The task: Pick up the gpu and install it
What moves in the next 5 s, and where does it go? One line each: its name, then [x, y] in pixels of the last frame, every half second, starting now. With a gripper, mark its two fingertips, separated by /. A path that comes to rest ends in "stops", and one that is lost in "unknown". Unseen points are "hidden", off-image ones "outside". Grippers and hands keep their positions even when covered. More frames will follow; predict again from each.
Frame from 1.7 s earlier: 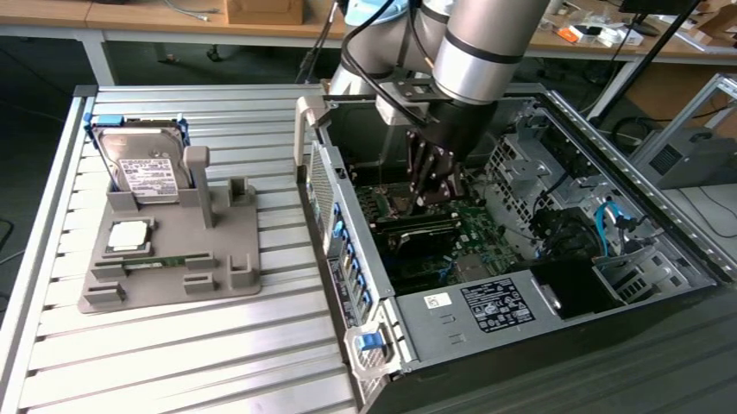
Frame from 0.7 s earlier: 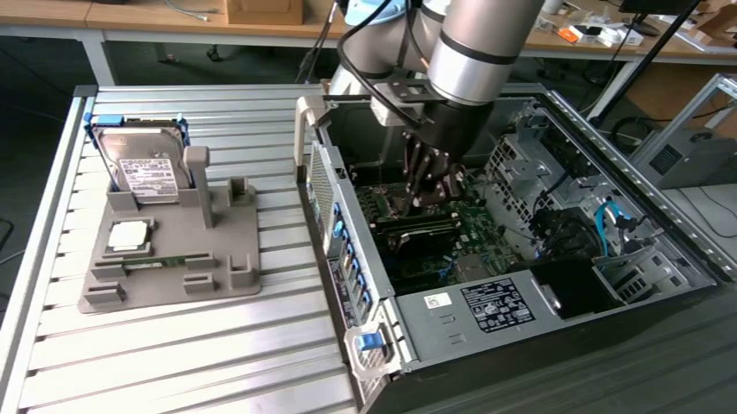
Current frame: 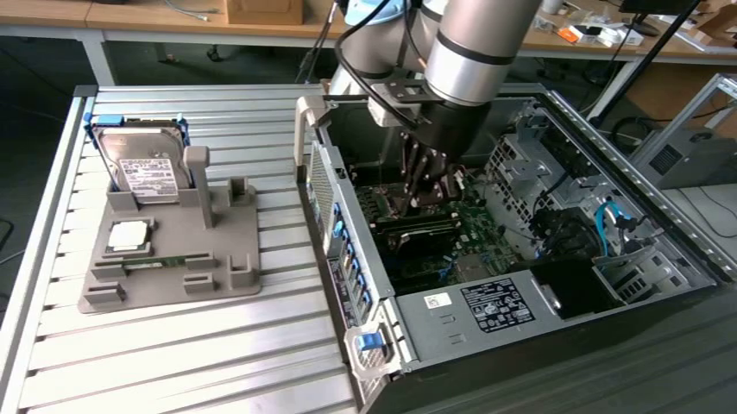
gripper: [408, 212]/[408, 212] [407, 212]/[407, 212] [405, 212]/[406, 212] [403, 212]/[404, 213] [401, 214]/[401, 215] [399, 216]/[399, 217] [397, 218]/[397, 218] [395, 219]/[395, 220] [394, 222]/[394, 223] [392, 224]/[392, 224] [390, 228]/[391, 228]

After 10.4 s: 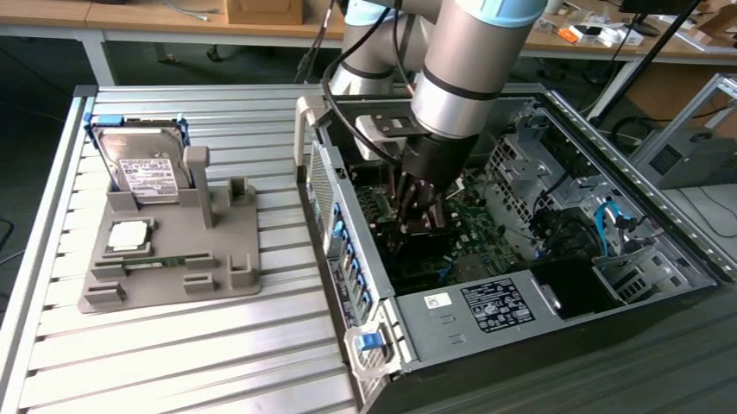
gripper: [398, 236]/[398, 236] [398, 234]/[398, 234] [393, 235]/[393, 235] [391, 233]/[391, 234] [389, 233]/[389, 233] [388, 235]/[388, 235] [388, 236]/[388, 237] [387, 237]/[388, 237] [389, 231]/[390, 232] [395, 229]/[395, 229] [414, 226]/[414, 227]

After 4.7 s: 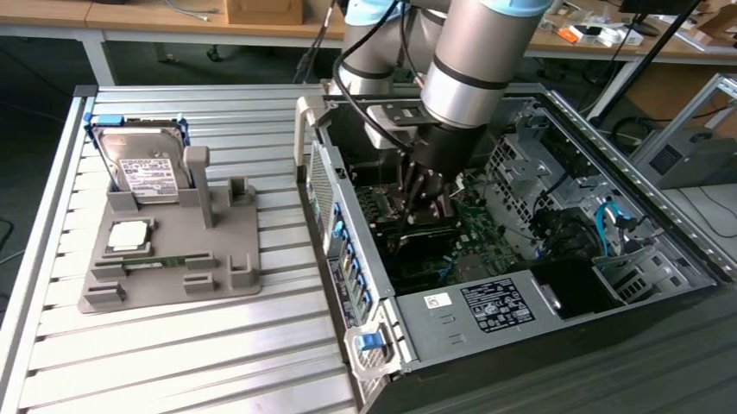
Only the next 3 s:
gripper: [402, 228]/[403, 228] [419, 226]/[420, 226] [433, 224]/[433, 224] [450, 222]/[450, 222] [463, 220]/[463, 220] [473, 218]/[474, 218] [484, 215]/[484, 216]

